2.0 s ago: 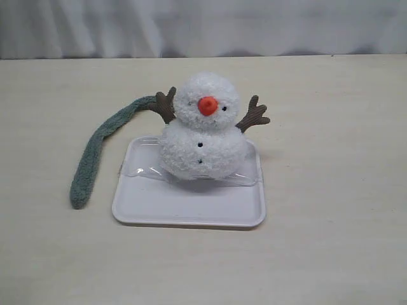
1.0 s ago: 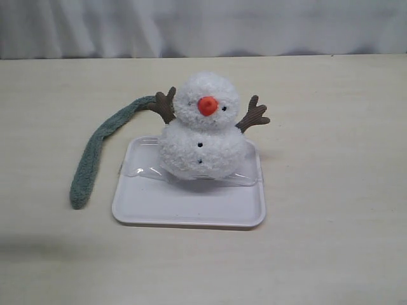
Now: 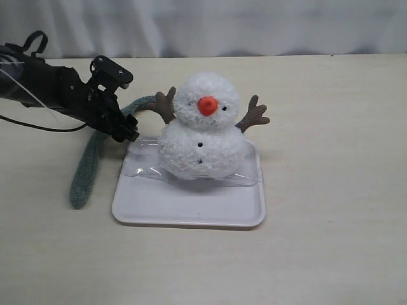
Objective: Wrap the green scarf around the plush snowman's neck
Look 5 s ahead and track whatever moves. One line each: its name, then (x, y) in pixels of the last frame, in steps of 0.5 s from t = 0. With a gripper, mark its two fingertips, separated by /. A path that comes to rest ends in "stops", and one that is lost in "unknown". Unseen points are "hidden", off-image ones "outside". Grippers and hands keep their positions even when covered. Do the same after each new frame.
green scarf: (103, 137) (103, 134) (110, 123) (150, 109) (190, 95) (221, 96) (215, 116) (207, 118) (210, 108) (207, 114) (206, 116)
robot's left gripper: (109, 113)/(135, 133) (124, 127)/(124, 127) (112, 65)/(113, 65) outside outside (241, 54)/(241, 55) (215, 63)/(215, 63) (195, 80)/(195, 81) (225, 56)/(225, 57) (196, 66)/(196, 67) (189, 64)/(205, 79)

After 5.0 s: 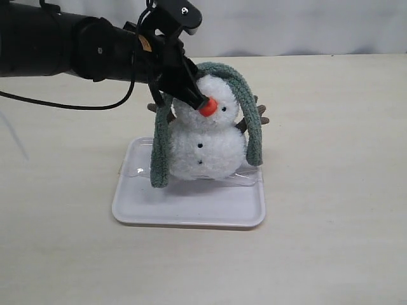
robot's left gripper: (189, 64)/(205, 79) (187, 21)/(205, 38) (261, 91)/(267, 119) (220, 65)/(221, 66) (97, 23)/(97, 23) (96, 69)/(96, 69) outside (150, 89)/(150, 89) (153, 126)/(153, 126) (161, 112)/(161, 112) (168, 117)/(168, 117)
robot's right gripper: outside outside outside outside outside outside outside (276, 67)/(301, 56) (220, 82)/(236, 70) (219, 57)/(221, 55) (230, 85)/(232, 84)

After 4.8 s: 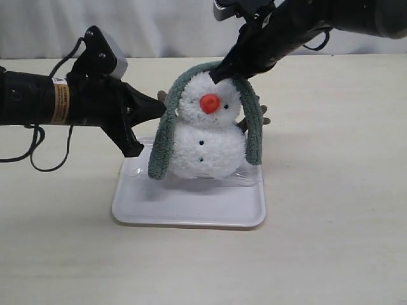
green scarf: (206, 114) (209, 119) (213, 124) (216, 125) (219, 123) (220, 129) (221, 136) (224, 136) (224, 129) (223, 127) (220, 134)
white plush snowman: (207, 128) (209, 130) (211, 132) (213, 132) (214, 129) (215, 134) (217, 143) (221, 143) (220, 134) (217, 132) (216, 141)
robot's left gripper: (163, 110)/(163, 110) (176, 120)/(176, 120) (176, 135)/(176, 135) (182, 160)/(182, 160) (183, 163)/(183, 163) (183, 163)/(183, 163) (190, 152)/(191, 162) (212, 143)/(213, 164) (205, 141)/(208, 160) (206, 142)/(208, 162) (195, 139)/(197, 158)
robot's right gripper: (230, 74)/(232, 73) (234, 103)/(236, 102) (237, 100)/(239, 99) (234, 100)/(242, 96) (197, 65)/(212, 57) (215, 86)/(217, 84) (222, 118)/(224, 116) (213, 136)/(215, 134) (207, 88)/(216, 76) (215, 66)/(221, 60) (216, 113)/(218, 112)

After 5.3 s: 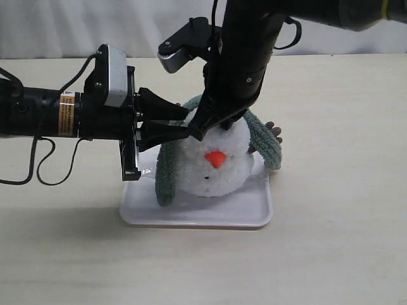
green scarf: (218, 140) (223, 144) (228, 146) (235, 137) (235, 139) (237, 141) (237, 147) (237, 147) (237, 148) (241, 149) (251, 151)
white plush snowman: (216, 149) (218, 150) (222, 149) (230, 144) (231, 144) (234, 144) (235, 149) (235, 149) (235, 149) (239, 150) (253, 155)
white plastic tray: (197, 184) (200, 181) (204, 178) (215, 170) (215, 170) (215, 170) (215, 170) (215, 170) (215, 170) (216, 170) (222, 172)
robot's left gripper: (188, 114)/(191, 134) (198, 127)/(200, 147) (201, 137)/(204, 156) (198, 142)/(201, 161) (199, 143)/(201, 162) (202, 144)/(204, 163) (187, 139)/(189, 158) (194, 157)/(196, 174) (190, 146)/(192, 170) (192, 147)/(197, 171) (210, 168)/(211, 175)
robot's right gripper: (220, 131)/(221, 129) (218, 149)/(220, 146) (210, 148)/(212, 146) (212, 71)/(223, 58) (225, 102)/(236, 89) (231, 118)/(240, 104) (236, 122)/(245, 109) stops

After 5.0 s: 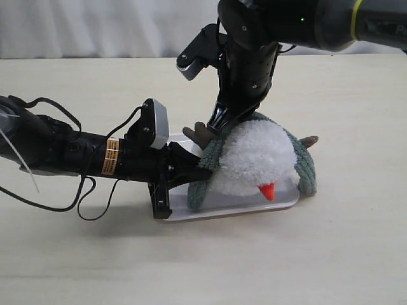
green scarf: (251, 151) (252, 148) (252, 147) (250, 144) (247, 139) (244, 136) (243, 141) (241, 145) (241, 134) (240, 124) (241, 115)
white plush snowman: (253, 155) (253, 157) (253, 155) (245, 146) (234, 134) (228, 127) (227, 127) (226, 125) (223, 120) (221, 115) (221, 105)
white plastic tray: (222, 172) (222, 172) (222, 172) (216, 159) (209, 142) (204, 132) (204, 132) (204, 130) (202, 125) (201, 120) (200, 115)
robot's left gripper: (210, 168)/(211, 175) (211, 165)/(211, 166) (210, 162)/(210, 162) (217, 165)/(217, 165) (200, 156)/(202, 157) (180, 140)/(198, 151) (162, 114)/(178, 126) (145, 108)/(158, 117) (137, 106)/(151, 115) (141, 111)/(155, 132) (153, 124)/(153, 124)
robot's right gripper: (236, 121)/(245, 108) (237, 83)/(249, 71) (259, 140)/(266, 133) (254, 143)/(256, 142) (244, 126)/(246, 124) (239, 102)/(241, 100) (246, 149)/(268, 113) (240, 136)/(249, 100) (220, 68)/(228, 57) (242, 82)/(259, 72) (229, 151)/(231, 148)

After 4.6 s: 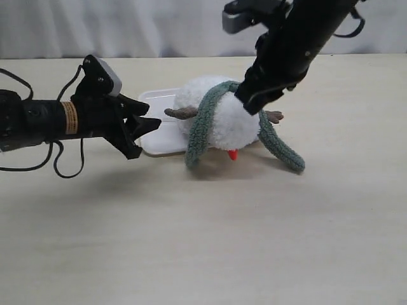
green scarf: (240, 122) (241, 114) (236, 103) (230, 92) (228, 91) (226, 99) (224, 109) (221, 101) (216, 93) (216, 91) (216, 90)
white plush snowman: (220, 114) (221, 102) (220, 92) (220, 86) (220, 85) (220, 92) (220, 104) (214, 91) (209, 88) stops
white plastic tray: (200, 119) (200, 114) (200, 111) (200, 110) (200, 109) (199, 109) (199, 108) (194, 99) (191, 94) stops
robot's left gripper: (147, 109)/(160, 126) (156, 126)/(156, 126) (166, 142)/(166, 142) (169, 150)/(169, 150) (170, 150)/(170, 150) (171, 150)/(171, 150) (176, 149)/(176, 149) (175, 147)/(175, 147) (177, 147)/(177, 147) (176, 130)/(176, 130) (169, 110)/(177, 123)
robot's right gripper: (245, 109)/(259, 98) (225, 142)/(226, 140) (213, 89)/(214, 87) (201, 64)/(203, 63) (201, 69)/(202, 68) (207, 54)/(216, 46) (250, 128)/(262, 100) (221, 84)/(232, 64) (217, 53)/(233, 40) (254, 100)/(274, 89) (244, 138)/(259, 122)

